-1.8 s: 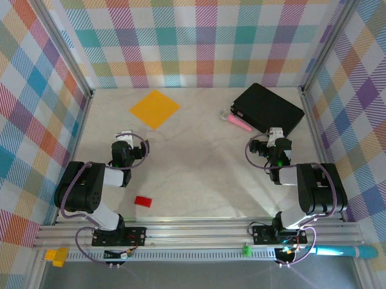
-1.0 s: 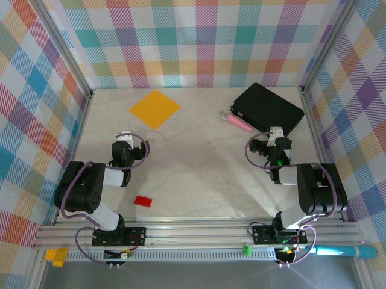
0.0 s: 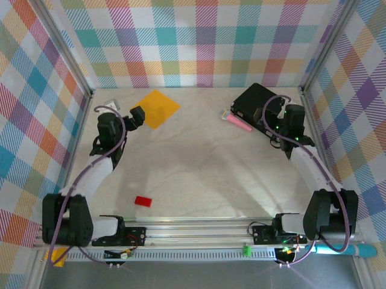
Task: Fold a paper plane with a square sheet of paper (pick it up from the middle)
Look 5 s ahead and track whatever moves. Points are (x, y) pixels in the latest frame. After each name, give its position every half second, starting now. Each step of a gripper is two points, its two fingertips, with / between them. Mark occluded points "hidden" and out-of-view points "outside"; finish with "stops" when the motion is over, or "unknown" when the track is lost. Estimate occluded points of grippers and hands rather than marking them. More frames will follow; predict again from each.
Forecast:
orange square paper sheet: (155, 109) (155, 109) (155, 109) (173, 121) (191, 145) (197, 156) (194, 156) (191, 157) stops
robot's left gripper: (119, 116)/(138, 109) (148, 124)/(158, 114) (155, 118)/(162, 113) (165, 127)/(172, 124) (188, 164)/(196, 163) (167, 154)/(182, 149) (156, 157)/(173, 152) (166, 153)/(184, 150) (183, 151)/(201, 154) (185, 154)/(201, 158) (185, 155)/(201, 159)
robot's right gripper: (260, 112)/(279, 119) (239, 125)/(254, 134) (234, 125)/(247, 134) (233, 126)/(247, 135) (216, 136)/(228, 142) (199, 144)/(209, 148) (197, 147)/(207, 153) (199, 136)/(215, 147) (229, 139)/(245, 149) stops

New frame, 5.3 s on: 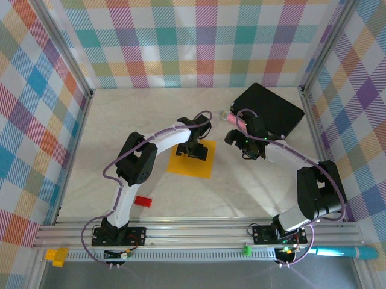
orange square paper sheet: (191, 157) (191, 157) (191, 156) (204, 148) (204, 155) (203, 156) (201, 157) (201, 157) stops
robot's left gripper: (184, 156)/(200, 160) (185, 156)/(199, 160) (186, 156)/(195, 158) (198, 148)/(204, 147) (200, 155)/(204, 154) (194, 158)/(198, 157) (194, 158)/(198, 157) (194, 158)/(198, 157) (186, 159)/(196, 157) (186, 160)/(196, 158) (186, 160)/(193, 160)
robot's right gripper: (229, 140)/(246, 150) (229, 140)/(245, 150) (229, 140)/(245, 150) (230, 138)/(246, 148) (230, 138)/(245, 149) (222, 148)/(228, 152) (207, 150)/(208, 151) (207, 156)/(208, 157) (207, 156)/(208, 157) (206, 156)/(207, 157) (214, 144)/(217, 146)

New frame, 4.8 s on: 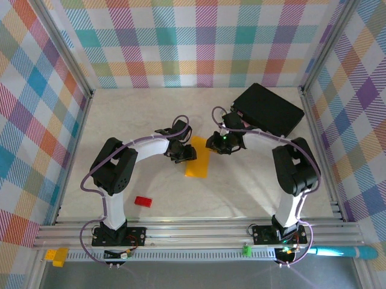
robot's right gripper: (207, 147)/(210, 149) (220, 147)/(223, 149) (222, 143)/(225, 146) (221, 143)/(224, 146) (220, 144)/(224, 146) (222, 144)/(226, 146) (219, 143)/(224, 146) (207, 154)/(210, 156) (203, 159)/(205, 160) stops

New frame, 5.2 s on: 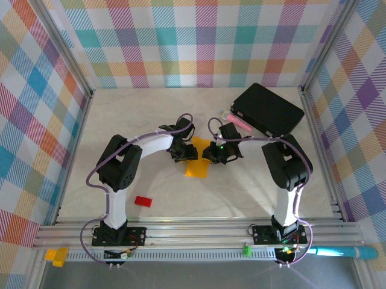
robot's left gripper: (185, 162)/(194, 161) (186, 161)/(194, 160) (186, 153)/(192, 151) (199, 155)/(199, 155) (196, 160)/(196, 160) (180, 158)/(180, 158) (195, 156)/(195, 156) (182, 152)/(182, 152) (194, 151)/(194, 151) (180, 146)/(180, 146) (193, 145)/(193, 145)

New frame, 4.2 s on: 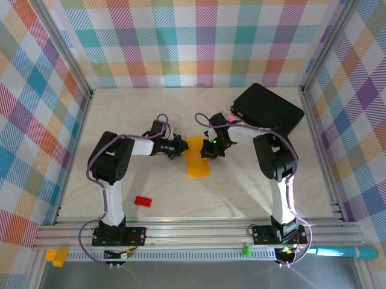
robot's left gripper: (189, 149)/(189, 149) (188, 144)/(188, 144) (188, 143)/(188, 143) (180, 137)/(180, 137) (191, 144)/(191, 144) (181, 131)/(181, 131) (194, 162)/(194, 162) (190, 164)/(190, 164) (188, 164)/(188, 164) (190, 170)/(190, 170) (187, 169)/(187, 169)

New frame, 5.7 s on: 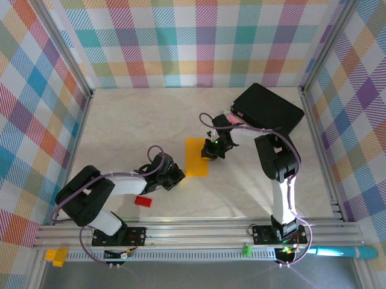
robot's left gripper: (183, 176)/(183, 176) (191, 150)/(191, 150) (196, 145)/(196, 145) (194, 147)/(194, 147) (194, 147)/(194, 147) (194, 147)/(194, 147) (194, 147)/(194, 147) (194, 147)/(194, 147) (195, 144)/(195, 144) (194, 147)/(194, 147) (194, 147)/(194, 147)
robot's right gripper: (204, 161)/(204, 161) (206, 152)/(209, 153) (214, 159)/(221, 162) (212, 164)/(218, 168) (208, 168)/(213, 172) (209, 170)/(214, 173) (209, 169)/(213, 172) (208, 166)/(210, 168) (211, 171)/(211, 171) (200, 164)/(200, 164) (198, 161)/(198, 161)

